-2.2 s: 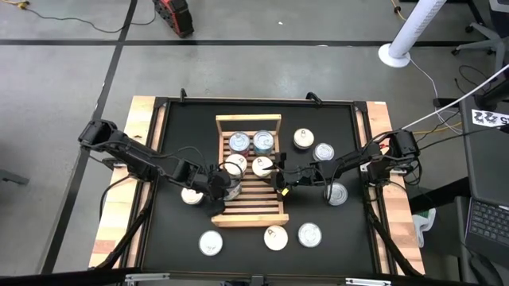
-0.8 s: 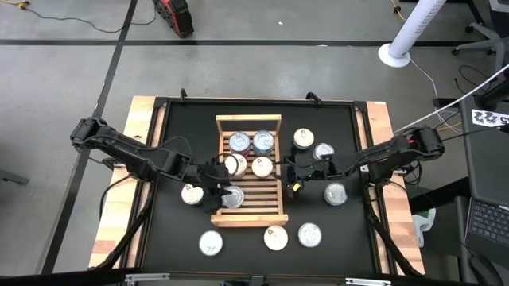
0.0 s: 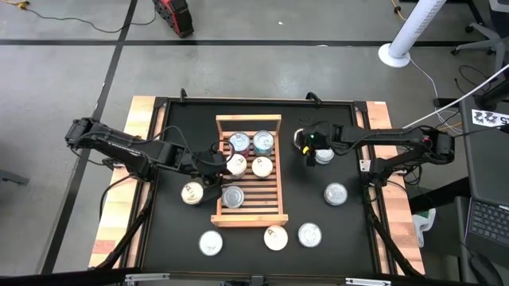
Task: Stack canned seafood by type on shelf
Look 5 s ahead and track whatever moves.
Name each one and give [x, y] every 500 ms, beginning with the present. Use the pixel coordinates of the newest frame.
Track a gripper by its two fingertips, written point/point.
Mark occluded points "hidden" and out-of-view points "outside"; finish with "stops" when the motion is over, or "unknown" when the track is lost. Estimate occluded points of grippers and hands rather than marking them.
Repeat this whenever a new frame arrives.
cream pull-tab can: [303, 139] [303, 139] [303, 139] [304, 139] [305, 140] [301, 144] [293, 151] [285, 159] [278, 163] [271, 168] [266, 185]
right gripper: [299, 130]/[297, 150] [302, 127]/[301, 150] [303, 127]/[301, 150] [304, 128]/[303, 150] [305, 129]/[303, 150] [303, 133]/[301, 154] [296, 141]/[294, 161] [289, 149]/[287, 168] [283, 153]/[280, 173] [277, 158]/[273, 177] [274, 160]/[269, 178]

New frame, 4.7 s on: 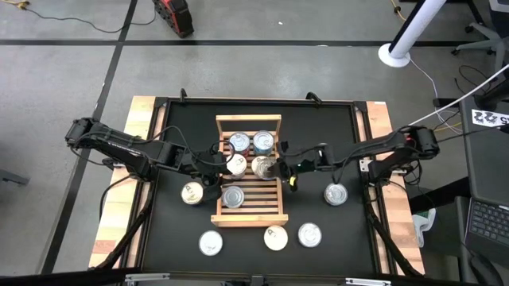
cream pull-tab can: [268, 169] [265, 191] [260, 193] stops
cream pull-tab can: [192, 193] [192, 193] [192, 193] [192, 193] [192, 193] [193, 192] [194, 188] [195, 181] [195, 179] [196, 180] [200, 178]
left gripper: [212, 183]/[224, 162] [212, 183]/[224, 162] [212, 183]/[224, 162] [207, 184]/[221, 165] [189, 186]/[209, 179] [184, 181]/[206, 191] [184, 177]/[207, 191] [183, 173]/[207, 186] [184, 171]/[207, 185] [188, 172]/[206, 186] [191, 171]/[209, 184]

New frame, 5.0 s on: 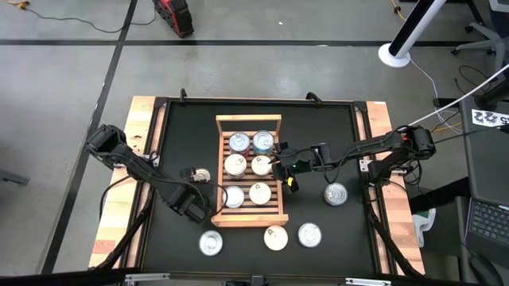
cream pull-tab can: [200, 178] [204, 174] [216, 167] [225, 162] [230, 161] [235, 160] stops
left gripper: [191, 171]/[209, 184] [194, 168]/[212, 181] [206, 161]/[225, 174] [215, 156]/[234, 170] [221, 154]/[238, 170] [227, 152]/[243, 169] [227, 150]/[244, 170] [226, 150]/[244, 171] [216, 174]/[235, 193] [201, 211]/[221, 227] [196, 227]/[217, 243]
right gripper: [273, 156]/[269, 176] [273, 156]/[269, 176] [273, 156]/[269, 176] [273, 156]/[269, 176] [273, 156]/[269, 176] [273, 156]/[269, 176] [281, 153]/[278, 172] [291, 152]/[289, 172] stops

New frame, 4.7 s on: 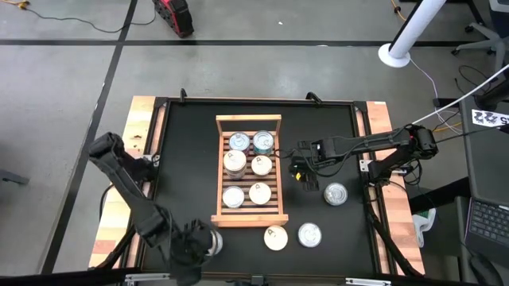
silver can: [211, 243] [211, 243] [211, 243] [211, 238] [211, 235] [210, 232] [209, 232] [209, 237] [215, 238] [223, 234] [233, 222]
left gripper: [195, 226]/[216, 241] [197, 227]/[219, 245] [199, 228]/[220, 248] [200, 226]/[219, 247] [201, 224]/[217, 245] [202, 222]/[216, 242] [201, 223]/[216, 242] [200, 227]/[217, 246] [205, 228]/[223, 246] [213, 224]/[233, 241] [222, 214]/[243, 229]

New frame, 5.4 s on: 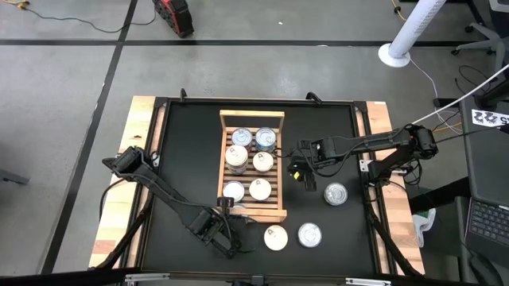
silver can: [237, 214] [237, 214] [237, 214] [237, 211] [238, 207] stops
silver can: [233, 191] [233, 191] [233, 191] [234, 190] [233, 185] [233, 181] stops
left gripper: [227, 207]/[247, 221] [227, 207]/[247, 222] [227, 207]/[247, 222] [227, 205]/[247, 220] [228, 203]/[247, 220] [229, 203]/[248, 222] [228, 198]/[248, 208] [229, 183]/[249, 172] [231, 188]/[252, 178] [230, 195]/[250, 186] [230, 199]/[248, 190]

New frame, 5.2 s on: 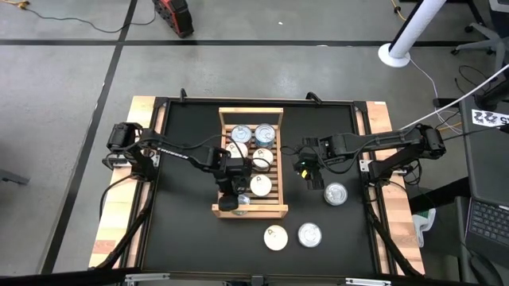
silver can: [239, 204] [239, 204] [239, 204] [239, 204] [239, 204] [239, 204] [233, 203] [233, 203] [233, 203] [234, 203] [233, 194]
left gripper: [230, 199]/[248, 190] [225, 194]/[241, 179] [223, 196]/[239, 180] [223, 199]/[238, 182] [222, 205]/[236, 189] [223, 205]/[236, 190] [223, 203]/[238, 190] [221, 198]/[237, 186] [221, 203]/[235, 189] [223, 205]/[237, 191] [223, 200]/[238, 185]

